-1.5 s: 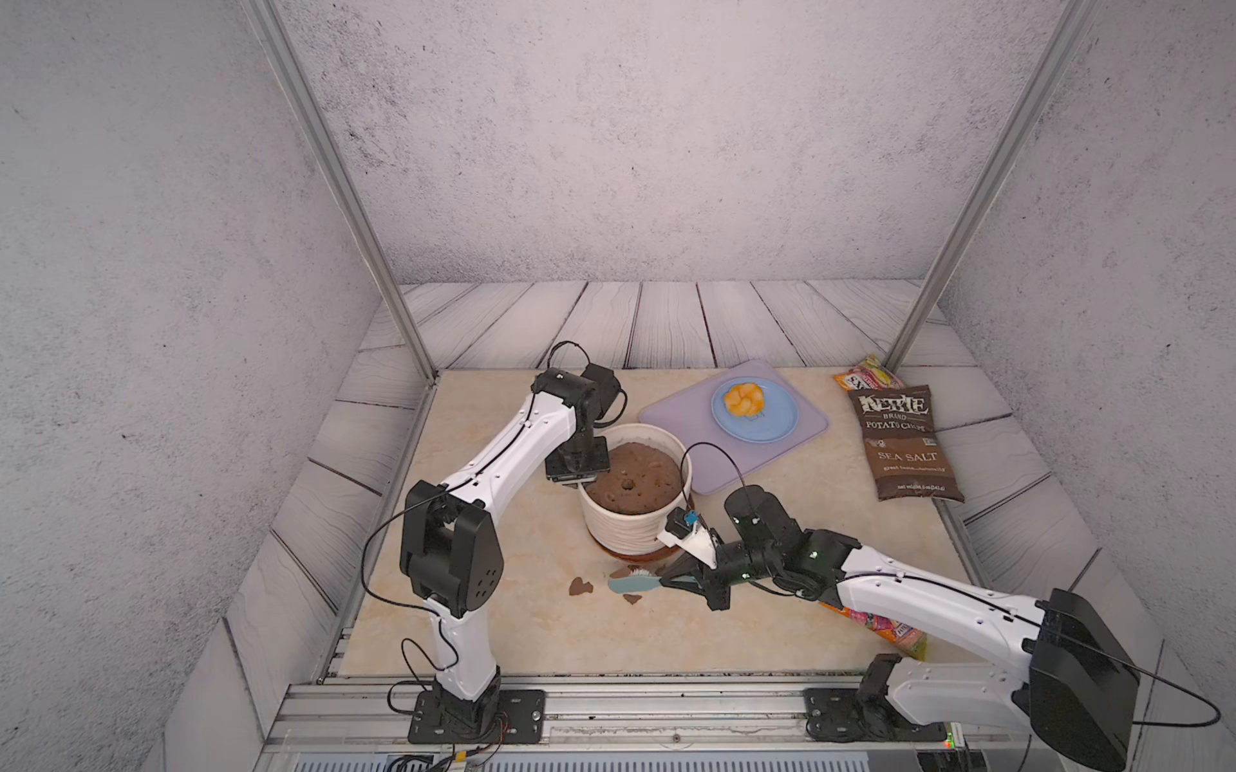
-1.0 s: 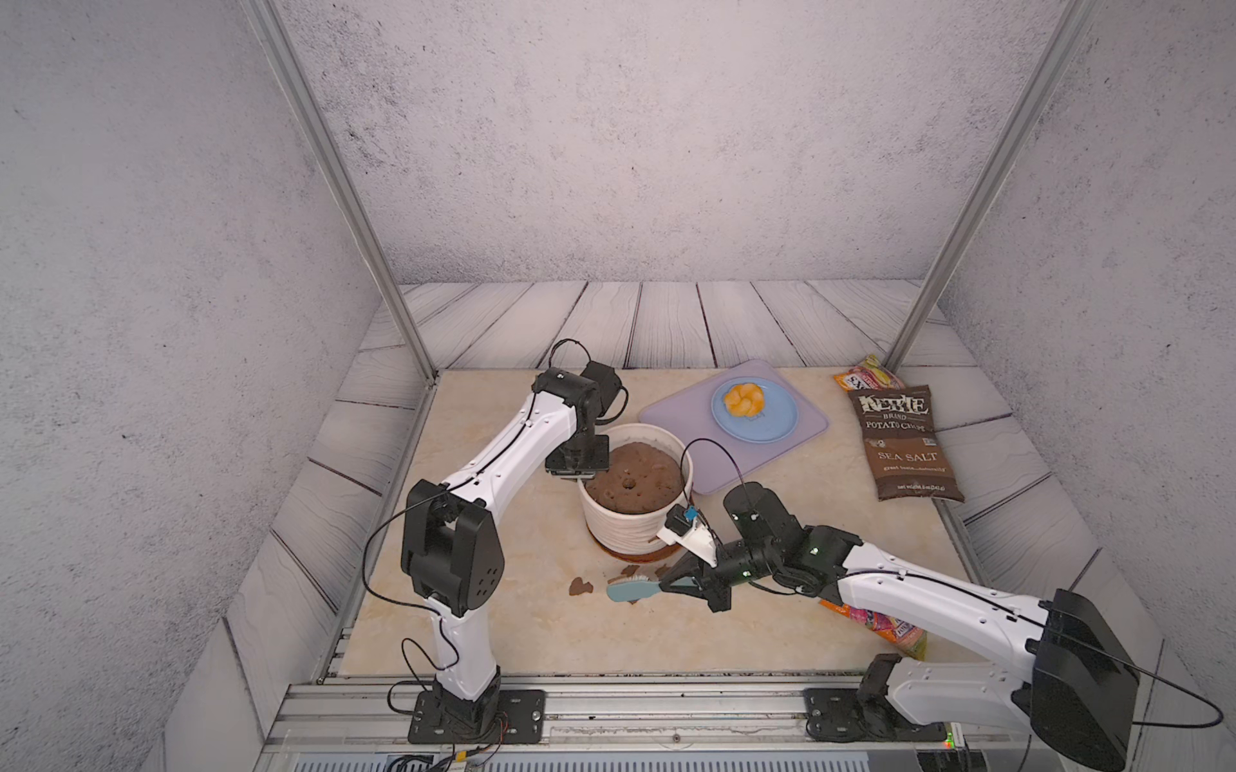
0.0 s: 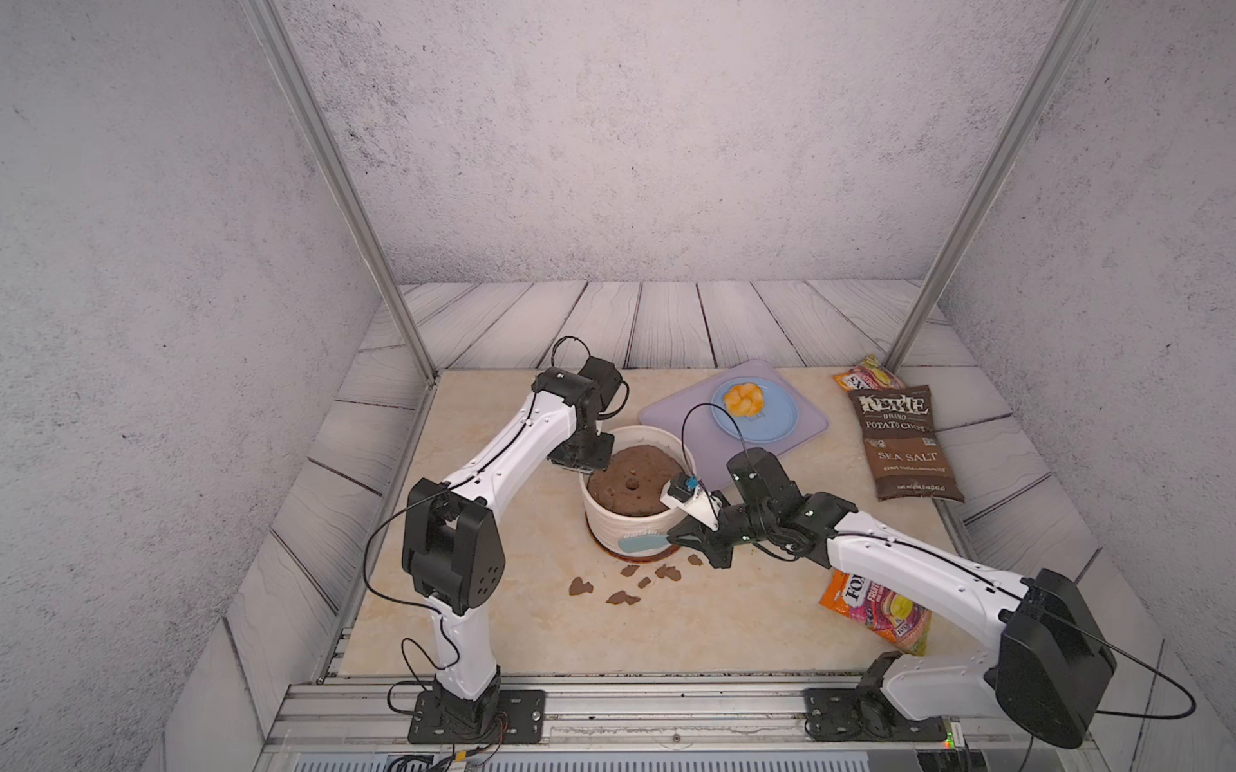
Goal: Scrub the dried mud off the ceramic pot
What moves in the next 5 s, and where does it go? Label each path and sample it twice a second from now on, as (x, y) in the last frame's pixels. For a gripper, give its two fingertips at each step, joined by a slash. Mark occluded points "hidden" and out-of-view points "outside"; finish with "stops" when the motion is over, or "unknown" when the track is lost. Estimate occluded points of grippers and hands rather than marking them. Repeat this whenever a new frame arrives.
teal scrub brush: (664, 538) (668, 540) (671, 541) (675, 544) (682, 555) (677, 572) (672, 575) (673, 573) stops
robot's left gripper: (581, 470)/(587, 471) (581, 470)/(588, 471) (582, 469)/(588, 471) (582, 469)/(588, 471) (582, 470)/(588, 471) (573, 465)/(588, 469) (559, 470)/(590, 468) (592, 527)/(617, 501) (618, 529)/(629, 516) (615, 528)/(621, 519) (599, 519)/(604, 514)
robot's right gripper: (670, 538)/(670, 536) (676, 554)/(677, 552) (684, 559)/(685, 557) (680, 541)/(681, 539) (687, 557)/(688, 555) (679, 575)/(680, 573) (680, 578)/(681, 576) (679, 576)/(680, 574) stops

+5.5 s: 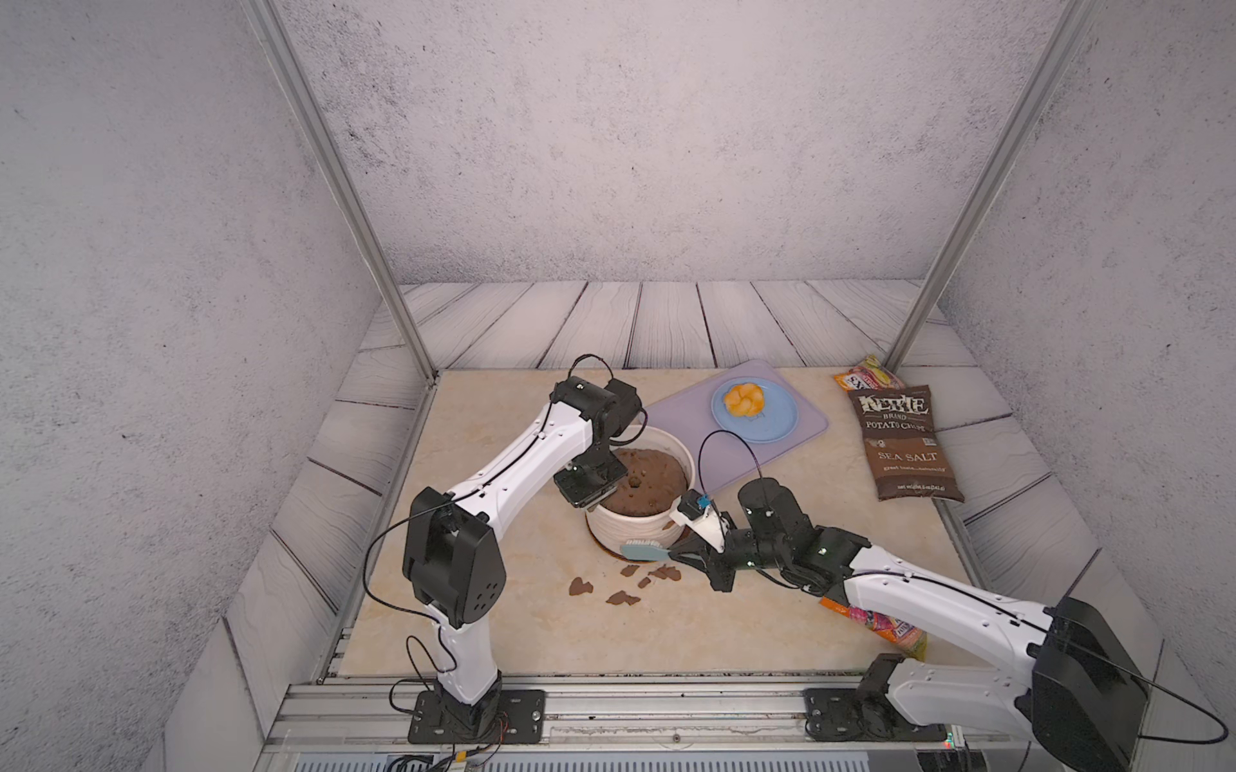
robot's left gripper: (590, 509)/(595, 506) (588, 503)/(595, 500) (588, 501)/(595, 498) (588, 499)/(594, 497) (586, 497)/(592, 495) (583, 488)/(590, 488) (583, 483)/(590, 483) (584, 482)/(590, 482) (583, 475)/(589, 476) (585, 466)/(591, 468) (586, 465)/(592, 467)
robot's right gripper: (670, 556)/(671, 554) (666, 550)/(666, 548) (669, 558)/(670, 556) (671, 584)/(672, 582) (666, 562)/(667, 560) (671, 536)/(672, 534) (674, 539)/(675, 537) (679, 566)/(680, 564) (676, 578)/(676, 576) (672, 560)/(672, 558) (671, 540)/(672, 538)

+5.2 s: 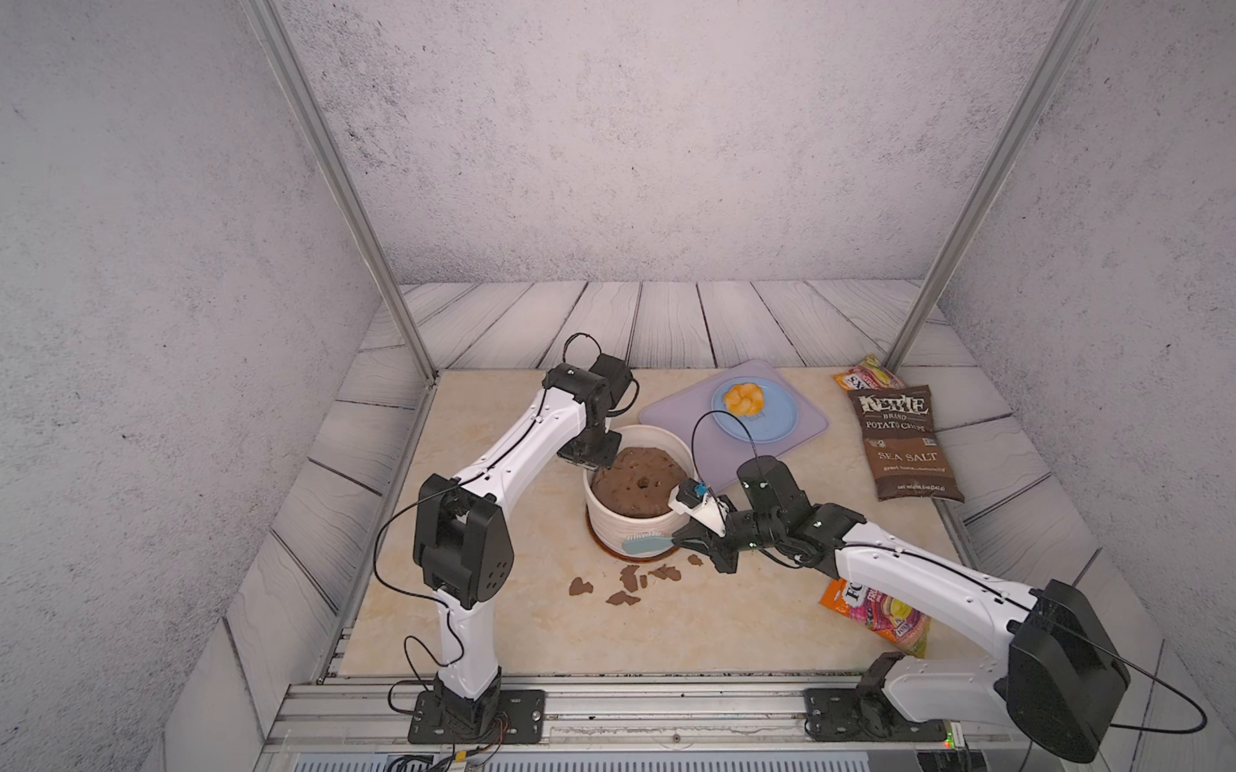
teal scrub brush: (670, 542) (682, 556) (678, 573) (680, 574) (682, 575) (685, 572) (691, 558) (697, 543) (706, 532) (712, 530) (719, 527)
robot's left gripper: (586, 465)/(592, 467) (586, 465)/(592, 467) (586, 464)/(592, 466) (586, 464)/(592, 466) (587, 464)/(593, 466) (588, 462)/(594, 465) (576, 458)/(592, 466) (567, 453)/(603, 462) (573, 505)/(607, 489) (603, 523)/(616, 512) (601, 515)/(607, 510)
robot's right gripper: (675, 541)/(676, 539) (684, 555)/(684, 553) (681, 576)/(681, 574) (680, 540)/(681, 538) (690, 549)/(691, 547) (680, 585)/(681, 583) (676, 572)/(676, 570) (696, 555)/(696, 553) (713, 538)/(713, 536) (718, 535)/(719, 533) (722, 533)/(723, 531)

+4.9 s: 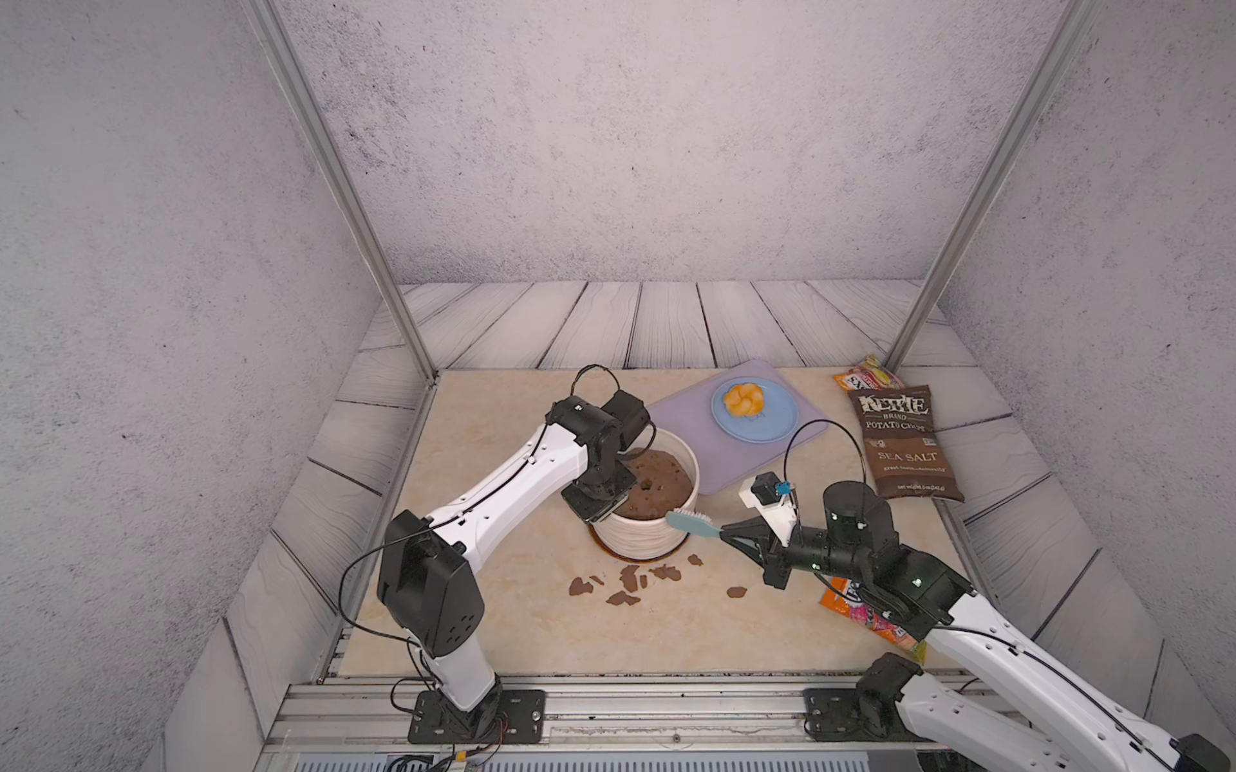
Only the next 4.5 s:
teal scrub brush: (717, 529) (730, 522) (744, 515) (754, 512) (746, 526) (739, 540) stops
robot's left gripper: (603, 517)/(610, 512) (588, 492)/(594, 490) (589, 476)/(595, 476) (568, 461)/(612, 466) (524, 467)/(574, 468) (531, 486)/(576, 483) (535, 489)/(579, 485) (510, 484)/(557, 481) (474, 472)/(522, 467) (472, 467)/(519, 462)
robot's right gripper: (721, 535)/(722, 533) (739, 509)/(740, 508) (755, 500)/(756, 499) (755, 518)/(756, 517) (748, 537)/(749, 538) (735, 538)/(741, 542) (737, 545)/(748, 555) (747, 492)/(780, 502) (798, 472)/(844, 489) (808, 473)/(858, 479)

